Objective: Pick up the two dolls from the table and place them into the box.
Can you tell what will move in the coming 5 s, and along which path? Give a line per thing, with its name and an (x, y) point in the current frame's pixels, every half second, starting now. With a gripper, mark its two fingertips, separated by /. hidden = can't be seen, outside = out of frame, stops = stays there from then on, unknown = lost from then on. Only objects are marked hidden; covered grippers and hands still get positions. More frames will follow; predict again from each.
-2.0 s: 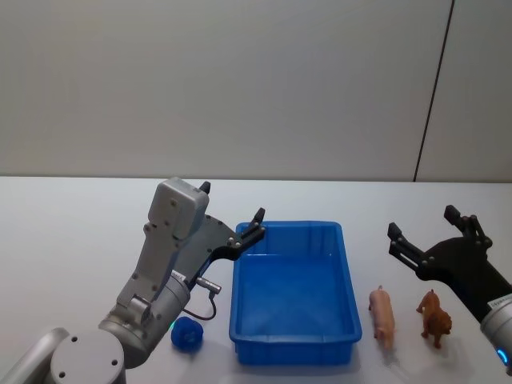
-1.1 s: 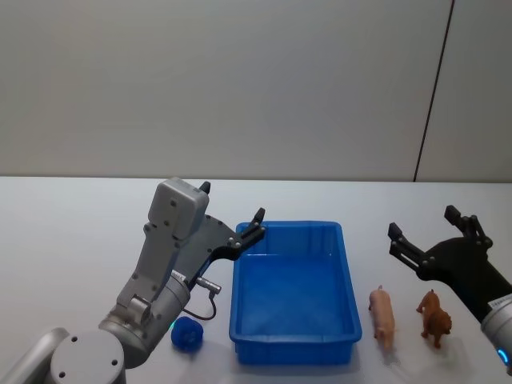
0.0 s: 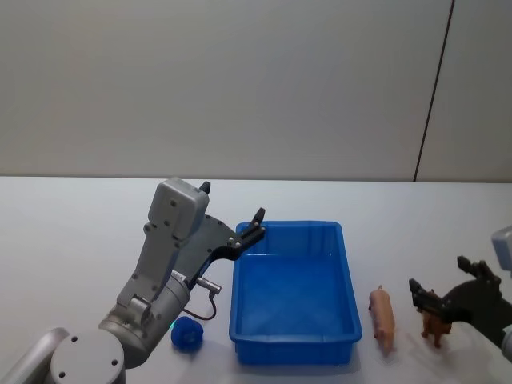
brown toy lion: (434, 318) (434, 318) (435, 317) (438, 316) (431, 298) (412, 253) (368, 279) (325, 305) (312, 313) (306, 317) (302, 320)
robot's right gripper: (412, 287)/(456, 264) (413, 309)/(455, 286) (414, 324)/(454, 301) (421, 328)/(445, 314) (421, 312)/(439, 302) (403, 270)/(421, 258) (354, 256)/(370, 241) (305, 289)/(325, 266) (304, 294)/(337, 257) (339, 285)/(375, 251) (358, 304)/(395, 273)

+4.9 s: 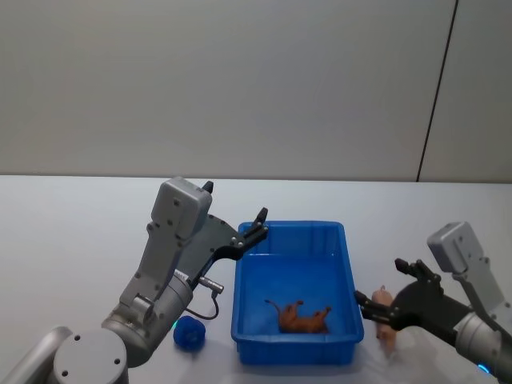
brown toy lion: (302, 320) (302, 320) (302, 320) (302, 320) (302, 320) (302, 320) (302, 320) (296, 322) (292, 324) stops
pink toy pig: (382, 317) (383, 316) (384, 315) (383, 308) (371, 276) (360, 245) (329, 251) (310, 278) (309, 287) stops
robot's left gripper: (207, 185)/(258, 210) (207, 185)/(258, 210) (207, 185)/(258, 210) (207, 185)/(258, 210) (207, 185)/(258, 210) (207, 185)/(258, 210) (207, 185)/(258, 210) (207, 185)/(258, 210) (207, 185)/(258, 210) (205, 189)/(256, 214) (182, 219)/(232, 243)
robot's right gripper: (356, 299)/(393, 267) (364, 322)/(401, 292) (369, 334)/(403, 309) (377, 331)/(397, 317) (383, 306)/(397, 297) (371, 262)/(386, 251) (330, 257)/(343, 245) (308, 271)/(334, 247) (333, 260)/(370, 228) (359, 254)/(396, 223) (367, 253)/(404, 222)

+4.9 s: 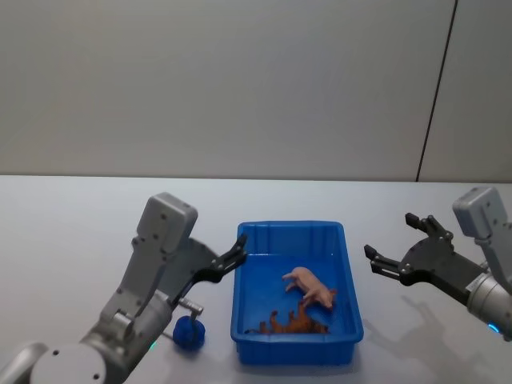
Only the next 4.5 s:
round blue toy: (187, 334) (187, 334) (187, 333) (185, 332) (184, 330) (184, 316) (185, 281) (208, 252) (251, 265) (265, 304)
robot's left gripper: (188, 210)/(238, 235) (161, 258)/(210, 281) (155, 293)/(199, 318) (158, 308)/(198, 335) (165, 316)/(194, 340) (168, 318)/(188, 335) (159, 284)/(176, 299) (192, 240)/(206, 253) (241, 222)/(266, 247) (236, 214)/(275, 250)

